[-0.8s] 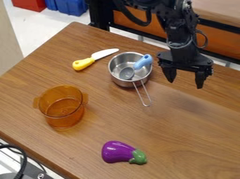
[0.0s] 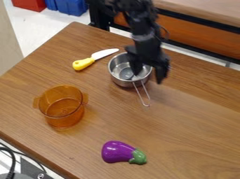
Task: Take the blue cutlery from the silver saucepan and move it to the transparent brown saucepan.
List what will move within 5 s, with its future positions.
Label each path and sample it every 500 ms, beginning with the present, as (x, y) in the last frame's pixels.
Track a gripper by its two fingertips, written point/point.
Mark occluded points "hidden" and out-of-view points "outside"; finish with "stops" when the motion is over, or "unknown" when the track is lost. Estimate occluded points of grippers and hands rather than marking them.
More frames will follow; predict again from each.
blue-handled gray spoon: (136, 67) (136, 67) (136, 67) (136, 67) (136, 68) (137, 68) (135, 68) (133, 65) (130, 52) (116, 53) (91, 69)
black robot gripper: (136, 75)/(159, 83) (129, 57)/(148, 67) (124, 49)/(140, 60) (124, 53)/(139, 66) (126, 60)/(141, 74) (126, 65)/(140, 78) (128, 70)/(136, 79) (130, 70)/(135, 76) (129, 55)/(134, 60) (114, 57)/(119, 61) (88, 72)/(93, 77)

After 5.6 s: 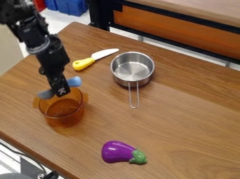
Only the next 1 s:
blue-handled gray spoon: (60, 88) (62, 92) (64, 97)
black robot gripper: (57, 91)/(62, 96) (58, 87)/(66, 95) (58, 84)/(71, 95)

